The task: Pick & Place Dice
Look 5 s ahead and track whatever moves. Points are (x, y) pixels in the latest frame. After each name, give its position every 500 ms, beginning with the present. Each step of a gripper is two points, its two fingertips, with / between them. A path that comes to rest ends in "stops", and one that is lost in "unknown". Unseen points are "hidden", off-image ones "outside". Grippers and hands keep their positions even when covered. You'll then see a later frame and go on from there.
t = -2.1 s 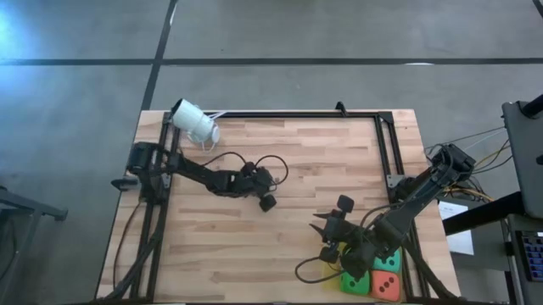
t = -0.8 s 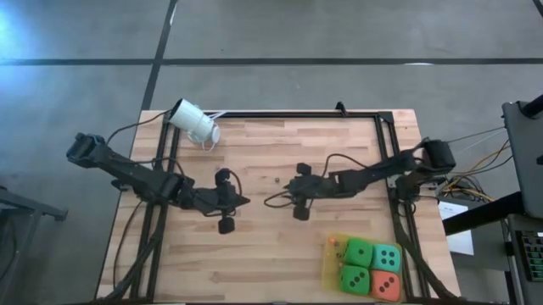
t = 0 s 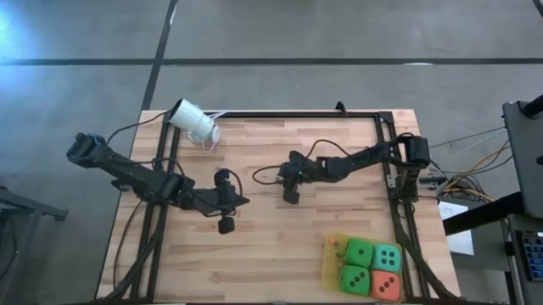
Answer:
robot's right gripper: (276, 182)/(277, 176) (278, 183)/(279, 177) (275, 185)/(276, 179) (274, 184)/(274, 181) (274, 185)/(275, 181) (276, 186)/(277, 180) (276, 183)/(276, 182) (289, 201)/(289, 199) (319, 232)/(319, 229) (333, 247)/(333, 244) (335, 251)/(335, 244)

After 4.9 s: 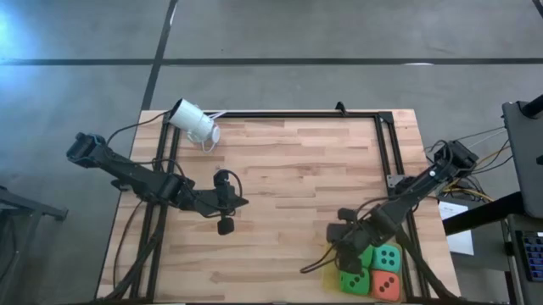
robot's left gripper: (248, 202)/(248, 202) (248, 202)/(248, 202) (247, 202)/(247, 202) (241, 201)/(241, 201) (229, 197)/(229, 197) (224, 192)/(224, 192) (216, 174)/(216, 174) (212, 162)/(212, 162) (215, 163)/(215, 163) stops
robot's right gripper: (335, 249)/(335, 244) (338, 256)/(338, 247) (345, 248)/(345, 241) (332, 242)/(333, 236) (319, 226)/(321, 220) (308, 221)/(310, 214) (306, 212)/(308, 206) stops

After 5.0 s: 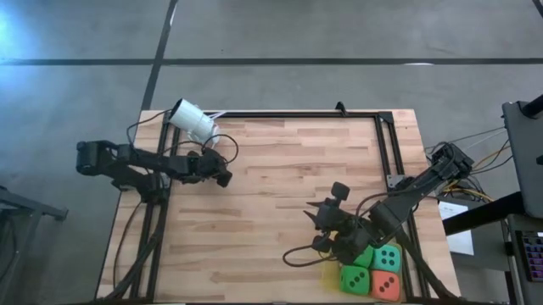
robot's left gripper: (216, 166)/(216, 166) (227, 171)/(227, 171) (242, 176)/(242, 176) (258, 187)/(258, 187) (266, 195)/(266, 195) (263, 195)/(263, 195) (269, 201)/(269, 201) (259, 196)/(259, 196) (244, 199)/(244, 199) stops
robot's right gripper: (304, 210)/(307, 203) (304, 210)/(307, 203) (304, 209)/(307, 203) (304, 209)/(307, 203) (304, 208)/(306, 202) (303, 206)/(306, 200) (303, 206)/(306, 200) (305, 207)/(307, 201) (284, 214)/(283, 208) (281, 204)/(280, 199) (268, 214)/(267, 209)

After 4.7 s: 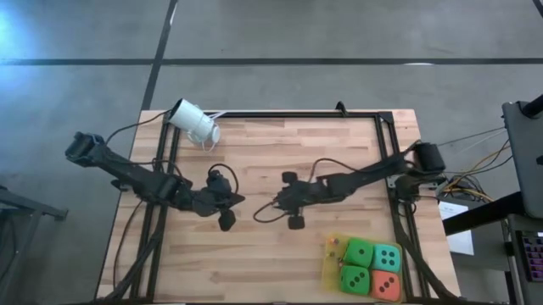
robot's right gripper: (275, 206)/(275, 201) (268, 213)/(267, 208) (271, 208)/(270, 203) (274, 206)/(274, 201) (277, 204)/(277, 199) stops

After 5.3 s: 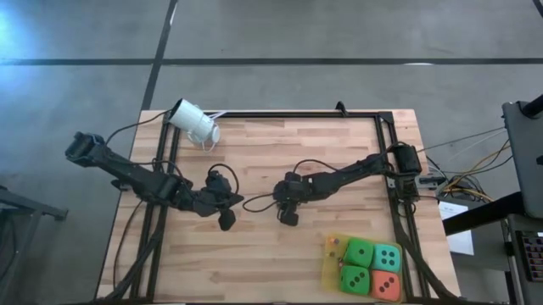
robot's left gripper: (243, 198)/(243, 198) (243, 198)/(243, 198) (243, 198)/(243, 198) (243, 198)/(243, 198) (243, 198)/(243, 198) (243, 198)/(243, 198) (243, 198)/(243, 198) (244, 198)/(244, 198) (245, 201)/(245, 201) (231, 198)/(231, 198) (211, 194)/(211, 194)
robot's right gripper: (278, 205)/(279, 200) (277, 204)/(278, 200) (277, 204)/(278, 201) (278, 203)/(278, 200) (305, 224)/(305, 221) (329, 249)/(328, 246) (338, 252)/(337, 248) (340, 248)/(339, 242) (332, 248)/(332, 247) (327, 242)/(327, 242) (344, 230)/(344, 230)

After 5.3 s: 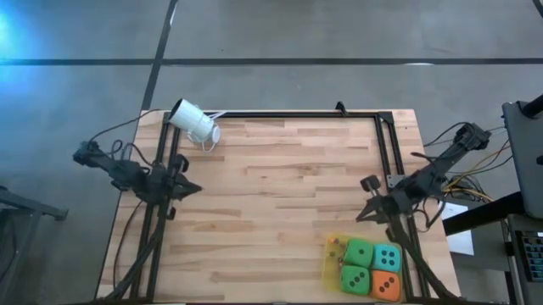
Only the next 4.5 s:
robot's right gripper: (355, 222)/(355, 222) (368, 210)/(368, 210) (379, 202)/(379, 202) (362, 210)/(362, 210) (350, 200)/(350, 200) (349, 180)/(349, 180) stops

